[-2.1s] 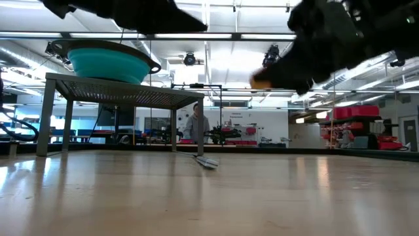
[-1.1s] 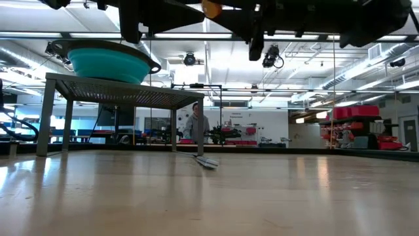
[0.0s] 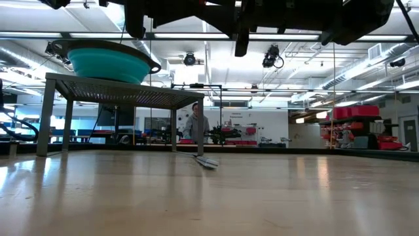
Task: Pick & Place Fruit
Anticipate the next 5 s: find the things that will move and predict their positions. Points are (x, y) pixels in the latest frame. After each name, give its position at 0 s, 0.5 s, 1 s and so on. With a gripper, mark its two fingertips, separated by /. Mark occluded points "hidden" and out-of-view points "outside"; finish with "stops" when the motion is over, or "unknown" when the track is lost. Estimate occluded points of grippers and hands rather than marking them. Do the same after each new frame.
small orange fruit: hidden hidden hidden (193, 16) (163, 17) hidden hidden hidden hidden hidden hidden
robot's left gripper: outside/(206, 8) outside/(206, 6) (206, 0)/(206, 6) (202, 17)/(204, 19) (175, 17)/(178, 14) (133, 43)/(139, 42) (149, 33)/(155, 24) (186, 37)/(188, 26) (191, 26)/(192, 13) stops
robot's right gripper: outside/(190, 9) outside/(190, 10) (187, 1)/(190, 19) (204, 18)/(209, 31) (239, 23)/(239, 33) (242, 29)/(242, 39) (262, 61)/(261, 68) (351, 31)/(321, 53) outside/(348, 93) outside outside/(418, 172)

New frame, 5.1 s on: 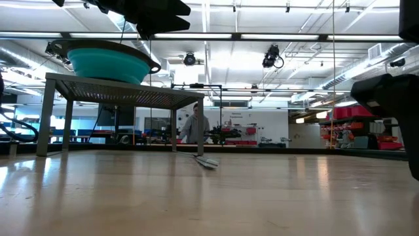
yellow lemon: hidden hidden (296, 46) (259, 43) (218, 37) (201, 31) (191, 26) (187, 23) (187, 24) (186, 26) (181, 24)
robot's left gripper: (190, 26)/(190, 12) (189, 28)/(190, 15) (191, 13)/(187, 4) (190, 3)/(180, 22) (200, 5)/(184, 39) outside/(190, 34) (204, 2)/(192, 37) (202, 7)/(193, 38) (202, 8)/(194, 36) (200, 13)/(192, 34) (190, 16)/(185, 30)
robot's right gripper: outside/(418, 177) outside (354, 79)/(321, 87) (231, 36)/(232, 54) (202, 29)/(200, 53) (175, 11)/(176, 35) (171, 10)/(173, 34) (171, 8)/(173, 32) (171, 10)/(173, 33) (171, 8)/(174, 35) (192, 15)/(193, 38)

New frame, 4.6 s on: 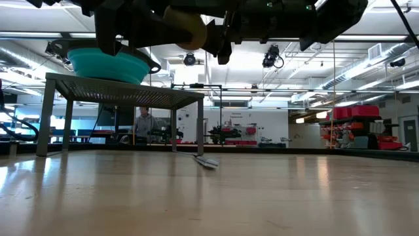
yellow lemon: (185, 26) (179, 23) (167, 0) (141, 29) hidden hidden hidden hidden hidden hidden hidden
robot's left gripper: (199, 15)/(191, 34) (191, 20)/(188, 25) (180, 2)/outside (143, 26)/(154, 17) (126, 48)/(144, 44) (155, 23)/(163, 3) (181, 26)/(184, 2) (189, 35)/(195, 15) (188, 37)/(194, 18) stops
robot's right gripper: (172, 7)/(175, 33) (199, 21)/(199, 42) (225, 27)/(223, 44) (225, 28)/(224, 45) (227, 31)/(225, 48) (242, 53)/(238, 67) (380, 106)/(349, 117) outside/(409, 123) outside/(418, 139) outside outside

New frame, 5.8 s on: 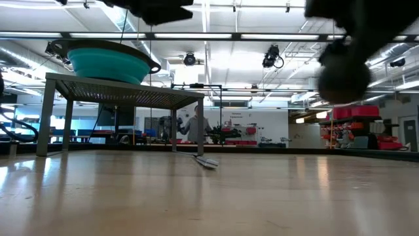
dark round fruit: (344, 81) hidden hidden hidden hidden hidden (185, 3) (183, 12) hidden hidden hidden
robot's left gripper: (192, 14)/(193, 1) outside outside outside/(187, 4) outside/(189, 6) outside/(191, 1) outside/(188, 9) (185, 12)/(188, 12) (164, 18)/(173, 11) (115, 31)/(128, 28) (111, 36)/(127, 33)
robot's right gripper: (348, 78)/(328, 95) outside/(232, 12) outside/(199, 2) outside/(186, 2) outside/(186, 1) outside/(186, 0) outside/(187, 9) outside outside stops

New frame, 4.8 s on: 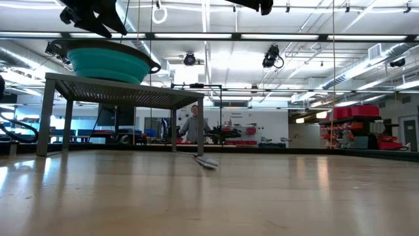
white-handled knife: (200, 160) (200, 160) (200, 160) (200, 160) (200, 160) (200, 160) (202, 160) (208, 160) (229, 159) stops
robot's left gripper: (112, 36)/(126, 33) (137, 22)/(146, 7) (168, 12)/outside outside outside outside outside outside outside outside outside
robot's right gripper: outside outside/(222, 8) (223, 33)/(224, 51) (196, 61)/(206, 76) (184, 71)/(202, 83) (188, 125)/(211, 128) (197, 141)/(218, 136) (205, 164)/(224, 152) (237, 163)/(247, 146) (259, 149)/(260, 134) (263, 164)/(259, 155)

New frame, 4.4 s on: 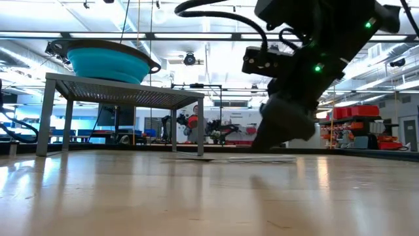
robot's right gripper: (252, 149)/(258, 133) (268, 164)/(264, 152) (248, 118)/(246, 116) (262, 148)/(258, 147) (273, 159)/(271, 158) (272, 156)/(270, 156) (265, 141)/(266, 141) (256, 157)/(256, 156) (256, 167)/(258, 165) (256, 173)/(257, 171) (259, 176)/(259, 175)

